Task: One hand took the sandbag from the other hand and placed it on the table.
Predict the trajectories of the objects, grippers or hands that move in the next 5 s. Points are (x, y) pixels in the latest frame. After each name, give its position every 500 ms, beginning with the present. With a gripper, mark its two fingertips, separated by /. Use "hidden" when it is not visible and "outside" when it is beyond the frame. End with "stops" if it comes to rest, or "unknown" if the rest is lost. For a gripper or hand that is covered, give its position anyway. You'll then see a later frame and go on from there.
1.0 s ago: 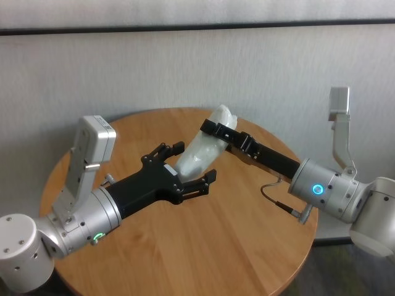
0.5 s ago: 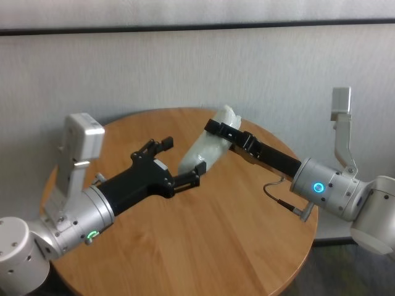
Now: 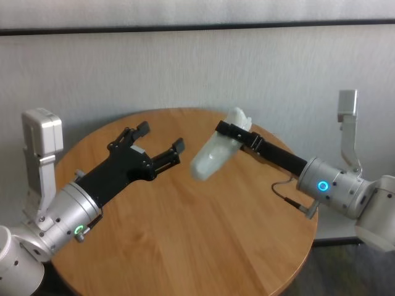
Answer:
white sandbag: (220, 144) (229, 146) (231, 149) (238, 152) (243, 155) (272, 165) (293, 173) (296, 179) (293, 181) (291, 182) (285, 187)
robot's left gripper: (150, 117)/(184, 135) (141, 125)/(177, 141) (145, 137)/(182, 153) (144, 137)/(181, 153) (138, 139)/(175, 153) stops
robot's right gripper: (219, 120)/(225, 129) (228, 121)/(235, 129) (231, 124)/(238, 133) (234, 128)/(243, 135) (241, 132)/(251, 139) (262, 143)/(273, 149) (281, 152)/(295, 156) (283, 159)/(298, 162) (282, 162)/(297, 164) (280, 164)/(295, 165) (278, 163)/(297, 164)

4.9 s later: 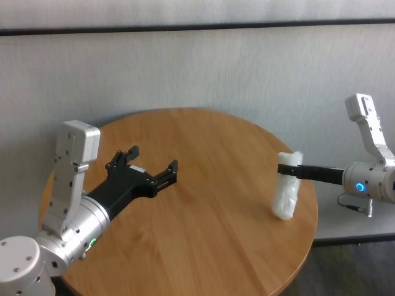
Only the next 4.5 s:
white sandbag: (287, 186) (277, 194) stops
robot's right gripper: (279, 163)/(297, 164) (276, 162)/(300, 164) (275, 162)/(302, 164) (274, 161)/(300, 163) (262, 156)/(288, 155) (248, 151)/(274, 146) (234, 148)/(260, 139) (216, 151)/(242, 139) (201, 155)/(228, 141) (196, 158)/(222, 144)

